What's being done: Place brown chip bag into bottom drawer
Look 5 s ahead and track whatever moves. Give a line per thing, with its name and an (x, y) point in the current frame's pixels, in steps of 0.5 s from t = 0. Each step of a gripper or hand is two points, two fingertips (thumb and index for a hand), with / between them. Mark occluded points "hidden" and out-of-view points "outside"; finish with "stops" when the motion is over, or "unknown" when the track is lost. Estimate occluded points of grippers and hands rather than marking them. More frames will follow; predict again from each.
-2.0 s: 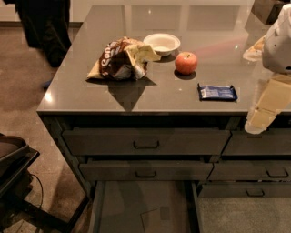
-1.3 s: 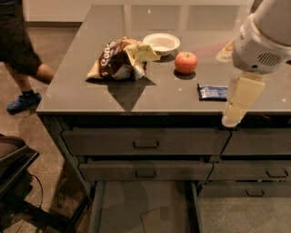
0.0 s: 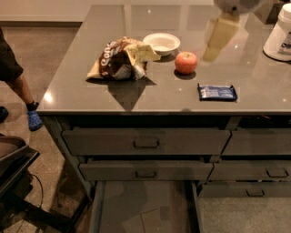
brown chip bag: (122, 60) (122, 60) (122, 60) (121, 59) (118, 57) (115, 56) (114, 58) (113, 61) (102, 55) (75, 48) (45, 56)
robot gripper: (206, 59)/(200, 0) (172, 56)/(166, 0) (168, 59)/(163, 0) (140, 71)/(138, 14) (125, 77)/(124, 27) (116, 75)/(116, 40) (115, 68)/(113, 51) (115, 67)/(114, 56) (104, 58)/(103, 48) (71, 51)/(71, 40) (35, 60)/(36, 47)

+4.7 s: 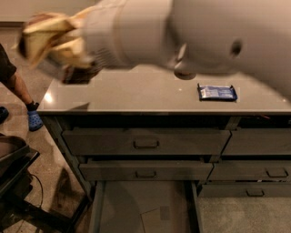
brown chip bag: (59, 48) (47, 59) (52, 69) (60, 119) (76, 155) (103, 162) (131, 182) (135, 188) (141, 205) (149, 213) (150, 213)
robot gripper: (49, 53)/(50, 41) (36, 63)/(38, 50) (42, 71)/(44, 59) (53, 124)/(55, 113) (69, 162)/(72, 151) (103, 171)/(106, 160) (141, 191)/(145, 177) (144, 198)/(148, 185) (149, 217)/(155, 206) (155, 230)/(161, 218) (157, 228)/(162, 218)

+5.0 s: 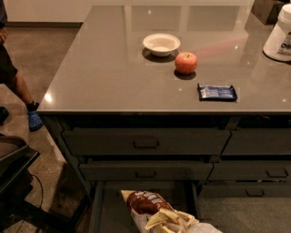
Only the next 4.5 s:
brown chip bag: (150, 213) (148, 206) (149, 199) (149, 205) (149, 208) (148, 212) (148, 214) (147, 215) (147, 215) (143, 212)
robot gripper: (157, 228)/(162, 218) (154, 214)/(158, 205) (154, 202)/(157, 195) (154, 207)/(157, 201) (153, 208)/(157, 203) (151, 211)/(154, 206) (149, 213)/(152, 208) (149, 213)/(152, 208) (149, 214)/(152, 209) (144, 217)/(154, 204)
human hand: (7, 35)/(5, 40) outside outside (17, 30)/(14, 35) (20, 42)/(17, 46) outside outside outside outside outside

